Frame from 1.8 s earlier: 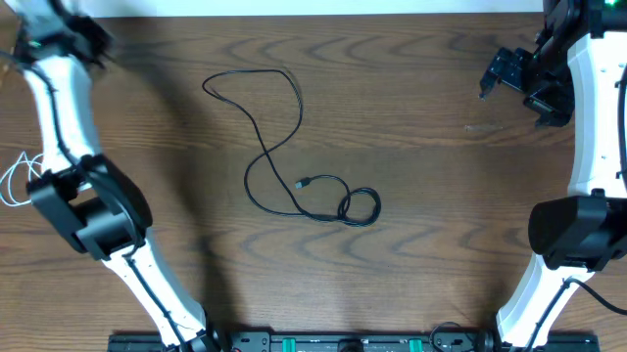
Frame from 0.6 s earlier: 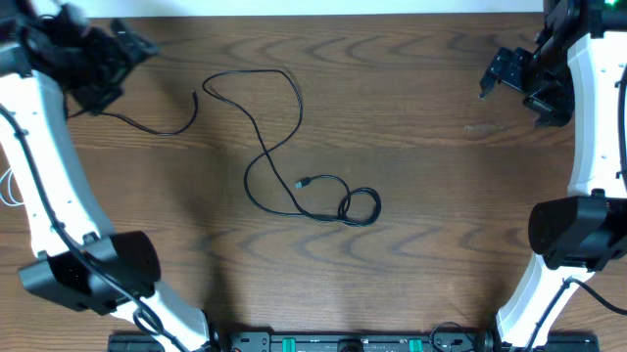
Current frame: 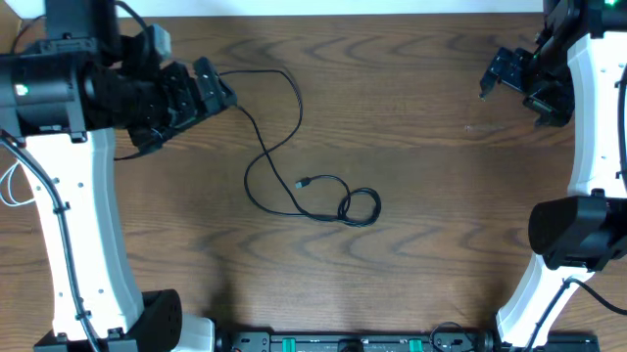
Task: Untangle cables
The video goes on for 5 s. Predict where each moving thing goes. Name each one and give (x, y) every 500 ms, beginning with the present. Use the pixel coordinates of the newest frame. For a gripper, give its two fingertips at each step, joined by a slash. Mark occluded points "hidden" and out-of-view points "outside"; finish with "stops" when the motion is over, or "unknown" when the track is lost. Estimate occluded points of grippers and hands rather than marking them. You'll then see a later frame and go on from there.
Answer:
robot's left gripper: (179, 123)/(230, 98) (235, 146)/(292, 140) (236, 161)/(293, 159) (245, 181)/(296, 180) (252, 175)/(302, 173) (250, 181)/(299, 180) (251, 178)/(300, 177) (251, 178)/(300, 177) (229, 169)/(278, 157) (186, 187)/(231, 163) (186, 191)/(232, 167)
robot's right gripper: (485, 93)/(535, 120) (485, 93)/(535, 120) (485, 93)/(535, 120) (485, 94)/(535, 120) (485, 94)/(535, 120) (485, 94)/(535, 120) (472, 75)/(516, 106) (378, 115)/(427, 121) (351, 153)/(401, 143) (348, 166)/(385, 158) (341, 174)/(375, 168)

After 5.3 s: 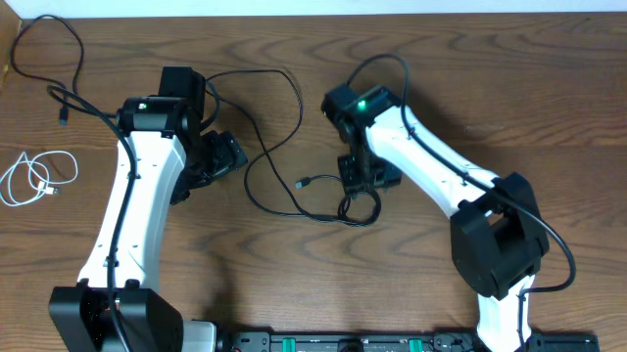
long black USB cable: (292, 164) (292, 164) (293, 165) (295, 164) (298, 165) (299, 167) (299, 167) (299, 167) (302, 166) (298, 162) (279, 157)
robot's left gripper: (187, 190)/(232, 166) (187, 189)/(232, 166) (186, 190)/(232, 167) (187, 189)/(232, 166) (187, 189)/(232, 165) (194, 176)/(238, 153) (219, 184)/(263, 169) (244, 183)/(277, 177) (260, 188)/(261, 188) (253, 176)/(254, 176) (237, 165)/(239, 165)
robot's right gripper: (354, 195)/(381, 189) (359, 212)/(383, 206) (373, 203)/(373, 203) (380, 194)/(380, 194) (387, 158)/(387, 158) (382, 160)/(416, 157) (367, 174)/(401, 171) (370, 180)/(405, 177) (369, 180)/(406, 177) (364, 172)/(411, 168) (343, 182)/(390, 176)

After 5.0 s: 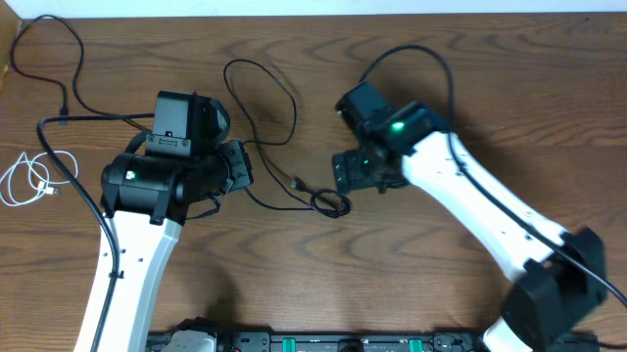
long black USB cable: (279, 157) (279, 157) (283, 161) (289, 164) (292, 168) (304, 168) (312, 171) (324, 184) (317, 192) stops
robot's left gripper: (237, 165)/(239, 165) (236, 167)/(238, 167) (235, 168)/(237, 167) (204, 184)/(206, 183) (183, 187)/(185, 186) (178, 192)/(179, 191) (233, 198)/(235, 197) (268, 212)/(270, 212) (229, 173)/(277, 166) (212, 135)/(251, 119) (216, 127)/(253, 119)
robot's right gripper: (343, 182)/(390, 176) (327, 201)/(370, 192) (352, 211)/(369, 207) (413, 198)/(413, 198) (444, 153)/(444, 153) (477, 135)/(498, 137) (429, 123)/(486, 128) (436, 114)/(492, 124) (416, 120)/(471, 126) (394, 136)/(447, 138) (372, 148)/(424, 147)

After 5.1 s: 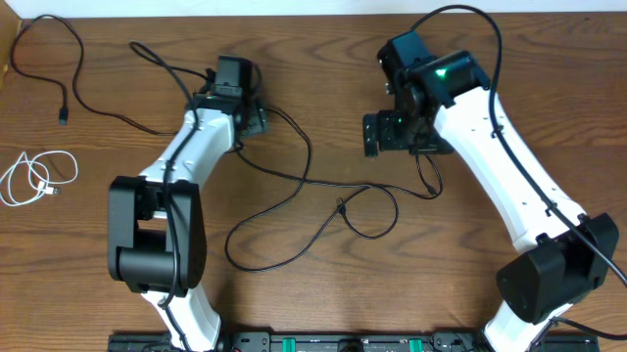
long black USB cable: (317, 191) (317, 191) (317, 191) (312, 186) (276, 162) (216, 177) (189, 202) (190, 215) (195, 215) stops
robot's left gripper: (211, 126)/(248, 118) (213, 139)/(244, 132) (225, 139)/(240, 136) (221, 123)/(223, 123) (152, 89)/(154, 88) (63, 140)/(64, 138) (2, 208)/(2, 206) (21, 250)/(21, 205) (116, 180)/(134, 146) (215, 150)/(248, 136) (303, 133)/(337, 132)
robot's right gripper: (370, 150)/(421, 149) (365, 153)/(417, 150) (366, 153)/(417, 150) (365, 153)/(417, 150) (366, 154)/(417, 151) (365, 153)/(416, 150) (351, 162)/(402, 155) (345, 169)/(395, 161) (339, 169)/(387, 162) (385, 131)/(440, 133) (448, 111)/(505, 122)

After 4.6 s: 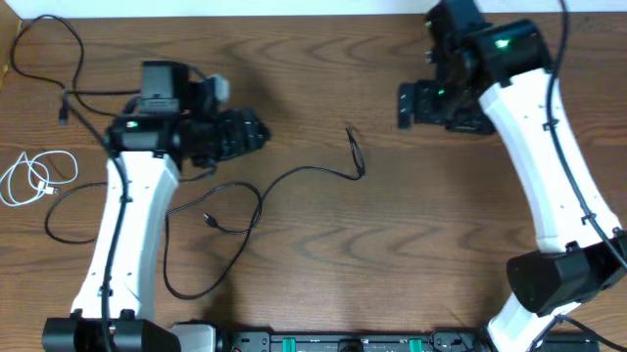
long black USB cable: (196, 215) (196, 215) (196, 215) (195, 215) (187, 212) (168, 211) (154, 220) (150, 227) stops
robot's left gripper: (237, 142)/(271, 133) (322, 137)/(356, 138) (350, 152)/(379, 151) (354, 154)/(356, 154) (300, 139)/(301, 139) (184, 142)/(186, 141) (86, 207)/(87, 205) (71, 269)/(74, 249) (107, 236)/(113, 215) (176, 217)/(190, 201) (181, 242)/(197, 225)
robot's right gripper: (407, 121)/(462, 127) (453, 110)/(511, 121) stops

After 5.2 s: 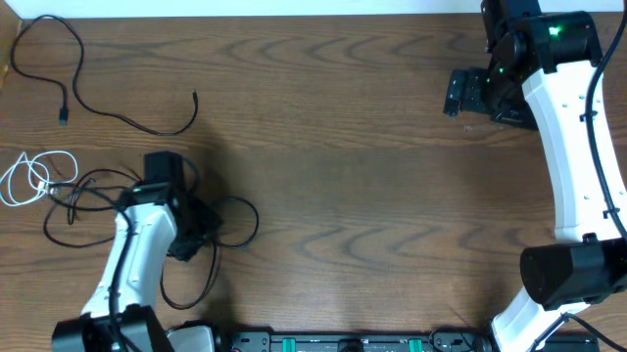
long black USB cable: (149, 225) (151, 224) (152, 211) (160, 186) (165, 186) (165, 186) (165, 186) (165, 186) (163, 187) (156, 195) (144, 217)
robot's left gripper: (196, 247)/(214, 230) (221, 246)/(223, 245) (224, 212)/(225, 211) (226, 171)/(229, 159) (185, 156)/(201, 134) (144, 155)/(166, 132) (125, 126)/(158, 99) (143, 168)/(170, 139) (158, 188)/(180, 160) (152, 194)/(153, 192) (130, 217)/(131, 215)

